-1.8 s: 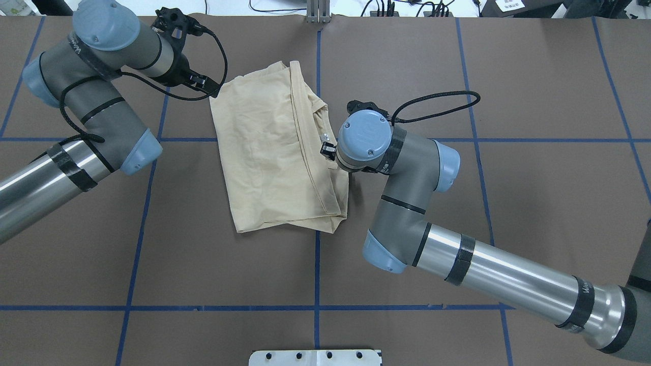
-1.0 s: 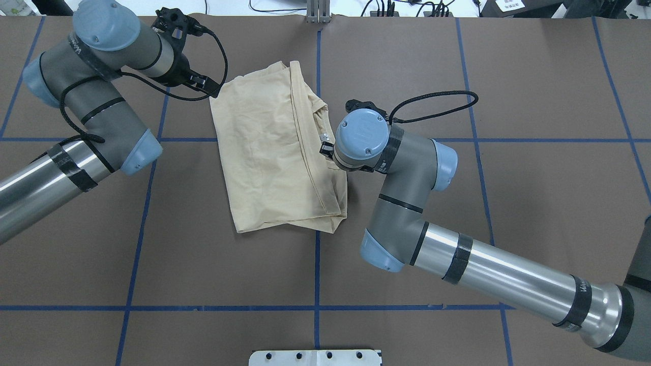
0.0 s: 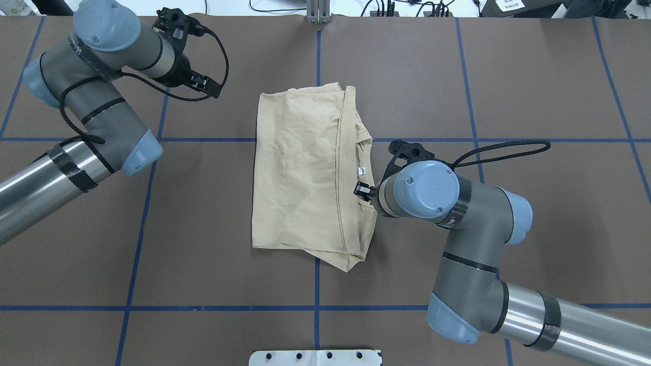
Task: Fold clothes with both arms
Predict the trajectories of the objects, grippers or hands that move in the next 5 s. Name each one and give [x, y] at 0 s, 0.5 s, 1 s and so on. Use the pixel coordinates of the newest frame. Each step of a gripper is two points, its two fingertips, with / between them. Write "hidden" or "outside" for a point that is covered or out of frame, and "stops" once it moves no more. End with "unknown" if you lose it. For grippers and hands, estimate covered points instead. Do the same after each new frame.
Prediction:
robot's left gripper: [185, 81]/[217, 94] [186, 82]/[217, 95] [184, 86]/[216, 99] [185, 87]/[217, 101] [186, 88]/[217, 102] [186, 89]/[218, 102] [187, 89]/[218, 103] [196, 108]/[229, 119] [232, 189]/[268, 191] [239, 226]/[273, 225] [254, 230]/[263, 227]
robot's right gripper: [375, 201]/[376, 201] [357, 176]/[386, 186] [332, 163]/[368, 172] [333, 169]/[368, 173] [346, 174]/[381, 172] [398, 182]/[435, 172] [408, 179]/[446, 171] [381, 164]/[419, 170] [397, 168]/[434, 180] stops

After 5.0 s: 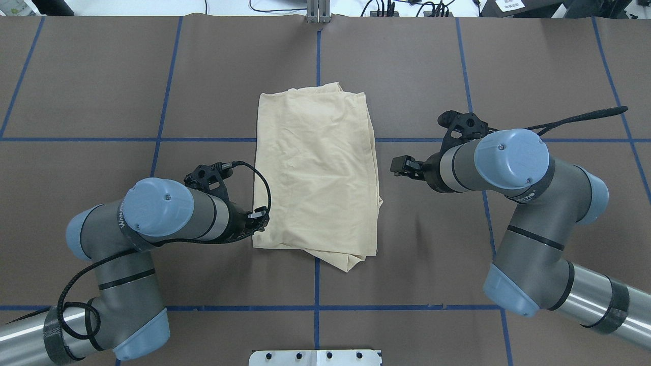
robot's left gripper: [254, 230]/[263, 227] [251, 237]/[265, 233] [253, 245]/[268, 241] [252, 246]/[266, 242] [254, 248]/[265, 244] [255, 247]/[264, 245] [261, 246]/[262, 246] stops
robot's right gripper: [397, 172]/[434, 183] [397, 172]/[433, 184] [397, 173]/[433, 184] [396, 172]/[432, 184] [395, 173]/[432, 185] [395, 175]/[431, 186] [390, 182]/[426, 194] [366, 196]/[400, 215] [353, 230]/[382, 253] [347, 246]/[372, 269] [349, 247]/[371, 267]

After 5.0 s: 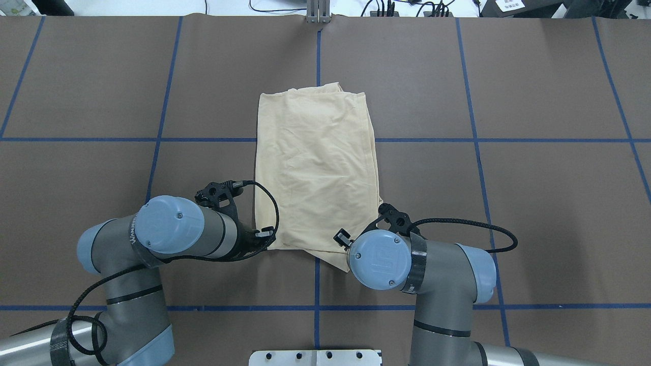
cream-colored shirt: [316, 174] [316, 174] [318, 176] [324, 192] [331, 207] [334, 216] [333, 197] [333, 191] [332, 184] [332, 177] [332, 172]
robot's left gripper: [264, 246]/[265, 246] [264, 246]/[265, 246] [264, 246]/[265, 246] [266, 246]/[267, 246] [273, 249]/[274, 249] [267, 268]/[268, 267] [271, 216]/[272, 216] [277, 175]/[278, 175] [284, 150]/[285, 150] [280, 144]/[281, 143] [270, 136]/[277, 136]
robot's right gripper: [349, 247]/[370, 266] [343, 246]/[359, 260] [353, 251]/[355, 253] [355, 250]/[356, 251] [362, 261]/[363, 262] [377, 277]/[379, 278] [379, 225]/[380, 226] [371, 184]/[372, 185] [369, 156]/[370, 158] [366, 144]/[368, 145] [364, 129]/[374, 136]

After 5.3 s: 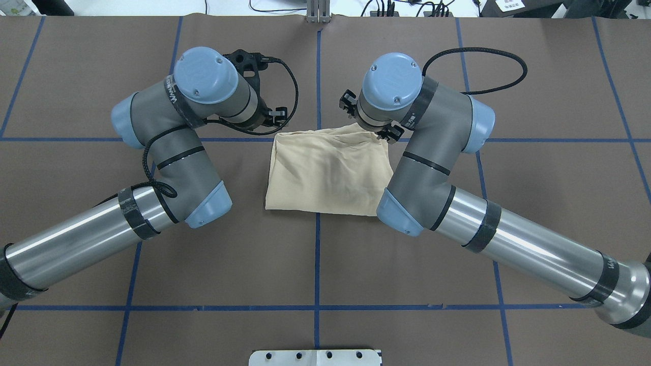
robot's left gripper: [254, 126]/[278, 126] [222, 114]/[256, 119] [198, 103]/[232, 110] [118, 77]/[151, 91] [1, 68]/[39, 84] outside outside outside outside outside outside
robot's right gripper: [352, 118]/[378, 136] [333, 141]/[366, 158] [374, 133]/[411, 142] [480, 105]/[521, 106] [602, 109]/[644, 105] outside outside stops

